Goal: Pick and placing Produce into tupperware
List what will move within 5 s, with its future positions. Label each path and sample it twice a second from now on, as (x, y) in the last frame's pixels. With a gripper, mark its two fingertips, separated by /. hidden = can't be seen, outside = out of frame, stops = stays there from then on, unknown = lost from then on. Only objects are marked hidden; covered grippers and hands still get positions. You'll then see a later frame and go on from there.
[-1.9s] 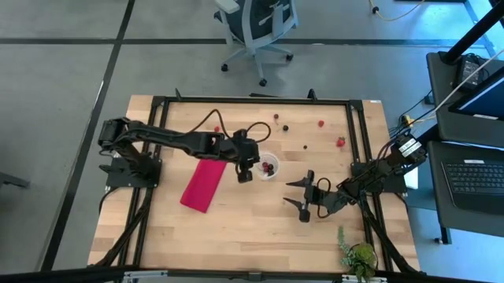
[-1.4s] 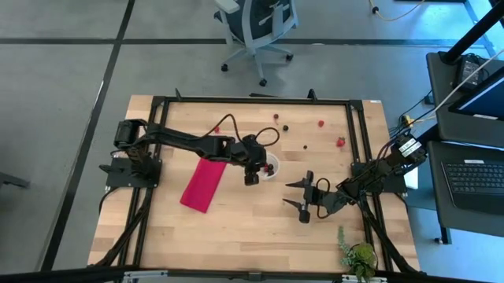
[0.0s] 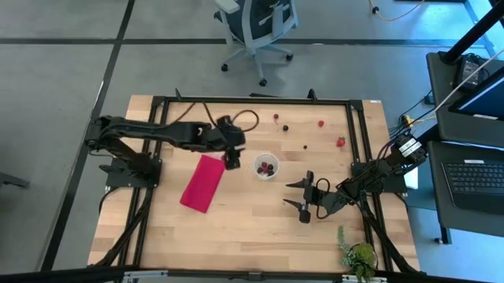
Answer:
robot's left gripper: (242, 137)/(245, 148) (228, 144)/(231, 153) (229, 149)/(231, 158) (226, 151)/(228, 160) (226, 154)/(228, 163) (225, 156)/(227, 164) (226, 158)/(227, 162) (227, 158)/(228, 161) (231, 159)/(231, 162) (251, 166)/(251, 168) (263, 165)/(263, 168)

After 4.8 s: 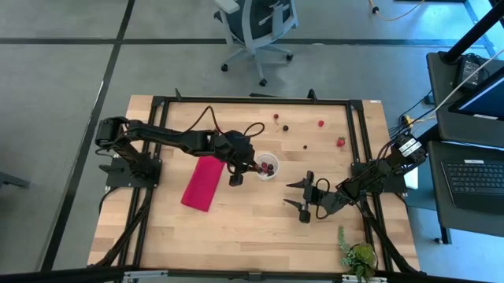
robot's left gripper: (258, 166)/(258, 169) (268, 162)/(268, 165) (267, 163)/(267, 166) (267, 163)/(267, 166) (267, 161)/(267, 168) (247, 147)/(248, 155) (233, 129)/(236, 136) (232, 132)/(236, 138) (231, 139)/(235, 144) (230, 142)/(235, 148) (230, 143)/(234, 149)

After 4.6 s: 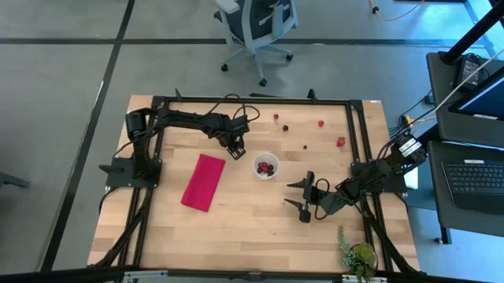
robot's left gripper: (230, 143)/(235, 148) (230, 144)/(234, 149) (230, 145)/(233, 150) (227, 146)/(230, 150) (244, 154)/(246, 159) (259, 162)/(259, 168) (265, 161)/(266, 166) (265, 165)/(266, 170) (263, 166)/(264, 172) (262, 165)/(263, 171) (252, 133)/(253, 140)

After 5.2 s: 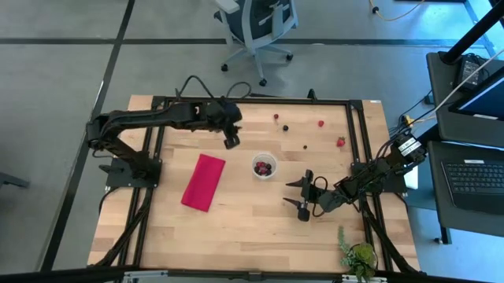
robot's left gripper: (239, 121)/(241, 127) (214, 118)/(218, 123) (213, 118)/(219, 123) (213, 122)/(222, 128) (213, 126)/(222, 132) (215, 128)/(221, 133) (215, 128)/(220, 131) (217, 129)/(219, 131) (229, 130)/(232, 132) (256, 156)/(257, 160) (261, 161)/(262, 165)

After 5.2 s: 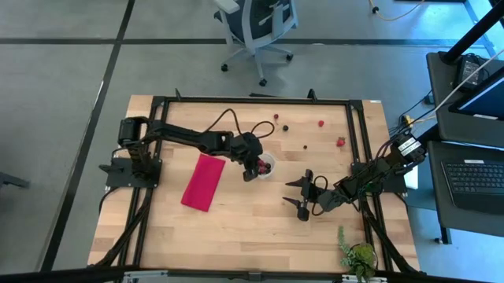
robot's left gripper: (261, 161)/(262, 165) (261, 160)/(263, 165) (262, 159)/(263, 164) (251, 140)/(253, 146) (232, 145)/(233, 150) (231, 147)/(232, 152) (220, 148)/(221, 153) (214, 144)/(215, 149) (208, 138)/(210, 144) (202, 136)/(204, 142) (200, 138)/(201, 144)
robot's right gripper: (283, 198)/(285, 185) (283, 198)/(285, 185) (282, 198)/(284, 185) (287, 165)/(292, 154) (309, 140)/(319, 134) (305, 145)/(315, 140) (302, 147)/(311, 142) (300, 150)/(309, 145) (300, 151)/(307, 147) stops

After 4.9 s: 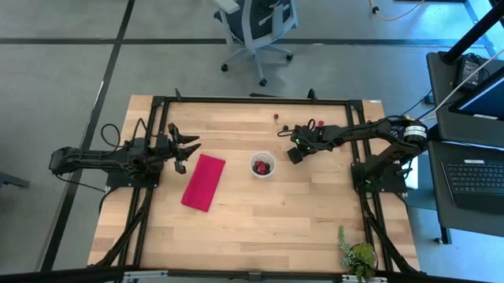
robot's right gripper: (303, 150)/(304, 149) (291, 143)/(292, 142) (266, 153)/(267, 151) (259, 162)/(260, 161) (259, 164)/(261, 160) (259, 165)/(263, 158) (270, 136)/(275, 128) (282, 126)/(289, 120) (284, 132)/(289, 127) (281, 130)/(286, 125) (280, 133)/(285, 128)

